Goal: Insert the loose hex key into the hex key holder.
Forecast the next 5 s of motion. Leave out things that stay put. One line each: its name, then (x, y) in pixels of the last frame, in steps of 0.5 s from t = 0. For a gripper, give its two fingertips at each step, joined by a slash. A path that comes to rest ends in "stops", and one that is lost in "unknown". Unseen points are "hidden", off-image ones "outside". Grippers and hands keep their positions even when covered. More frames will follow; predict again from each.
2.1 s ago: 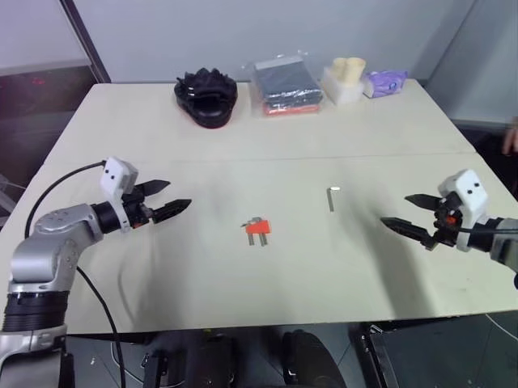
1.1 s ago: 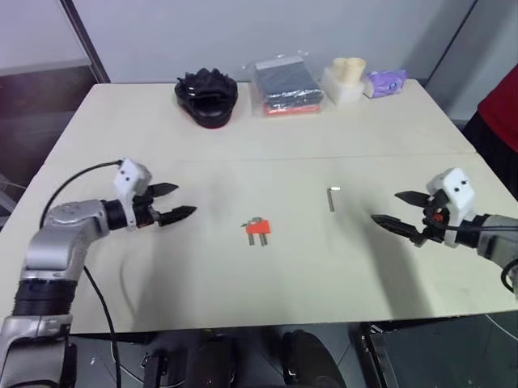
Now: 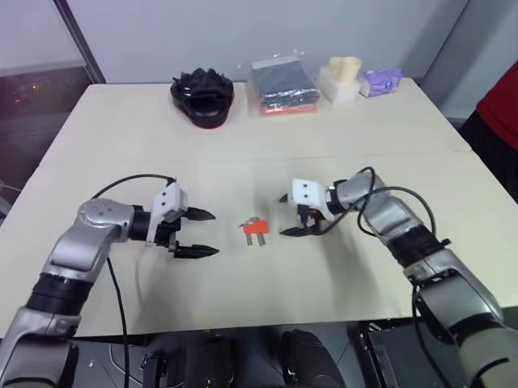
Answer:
orange hex key holder: (256, 230) (256, 230) (254, 229) (253, 229) (251, 228) (248, 228) (246, 228) (249, 211) (259, 140) (255, 113) (253, 122)
left gripper: (216, 217)/(220, 251) (217, 219)/(224, 252) (216, 218)/(224, 249) (215, 213)/(225, 244) (215, 208)/(226, 238) (212, 207)/(225, 237) (210, 205)/(224, 234) (208, 189)/(223, 216) (219, 140)/(233, 160) (243, 125)/(255, 138) (251, 120)/(262, 130)
right gripper: (278, 201)/(278, 233) (260, 209)/(262, 240) (259, 211)/(261, 239) (260, 212)/(261, 236) (261, 213)/(261, 233) (256, 214)/(257, 232) (253, 216)/(255, 232) (255, 201)/(257, 216) (267, 129)/(268, 147) (264, 101)/(265, 121) (261, 110)/(263, 129)

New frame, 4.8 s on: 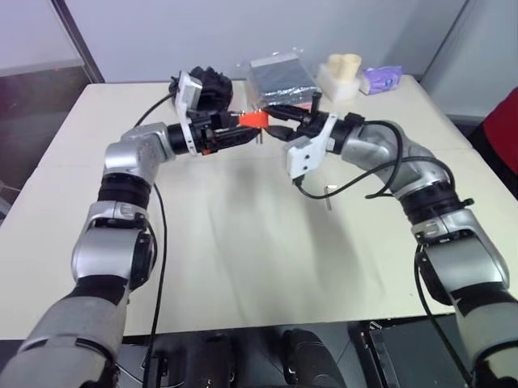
orange hex key holder: (253, 120) (253, 124) (253, 128) (242, 141) (244, 169) (248, 171) (249, 174) (256, 156) (263, 139) (269, 123) (272, 115)
silver hex key: (330, 197) (330, 197) (330, 197) (330, 197) (330, 197) (330, 197) (328, 195) (314, 147) (301, 98) (288, 69) (282, 78)
left gripper: (249, 118)/(261, 130) (253, 122)/(263, 131) (257, 126)/(264, 131) (246, 142)/(252, 145) (249, 170)/(254, 174) (254, 171)/(259, 175) (255, 175)/(260, 179) (262, 158)/(266, 161) (268, 140)/(273, 143) (274, 123)/(279, 126) (277, 115)/(282, 118)
right gripper: (261, 108)/(264, 128) (261, 112)/(263, 132) (261, 116)/(262, 137) (303, 138)/(294, 169) (333, 160)/(314, 191) (332, 167)/(312, 198) (316, 165)/(314, 190) (308, 120)/(304, 137) (300, 75)/(295, 84) (290, 49)/(284, 51) (282, 61)/(277, 62)

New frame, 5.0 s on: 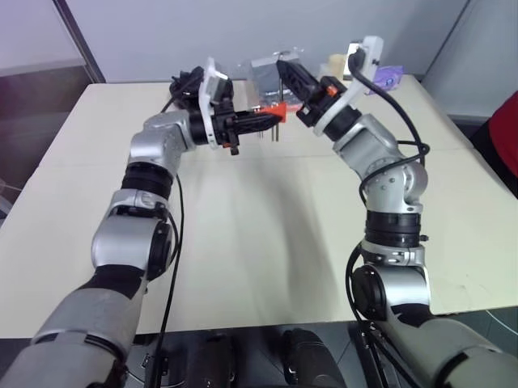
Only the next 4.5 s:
orange hex key holder: (272, 115) (270, 120) (269, 120) (268, 119) (267, 119) (267, 115) (264, 114) (257, 123) (240, 192) (244, 201)
silver hex key: (282, 78) (285, 75) (283, 80) (281, 84) (280, 90) (279, 107) (276, 116) (268, 128) (247, 195) (249, 205)
left gripper: (277, 115)/(282, 118) (276, 120)/(281, 124) (275, 120)/(280, 123) (274, 119)/(278, 122) (273, 119)/(278, 122) (272, 115)/(278, 118) (270, 114)/(275, 117) (262, 124)/(268, 127) (243, 188)/(248, 191) (244, 192)/(249, 194)
right gripper: (282, 61)/(277, 62) (286, 57)/(280, 58) (284, 63)/(279, 65) (283, 69)/(278, 71) (283, 77)/(277, 79) (282, 91)/(276, 93) (302, 95)/(281, 103) (318, 141)/(300, 175) (306, 162)/(294, 201) (302, 166)/(291, 205)

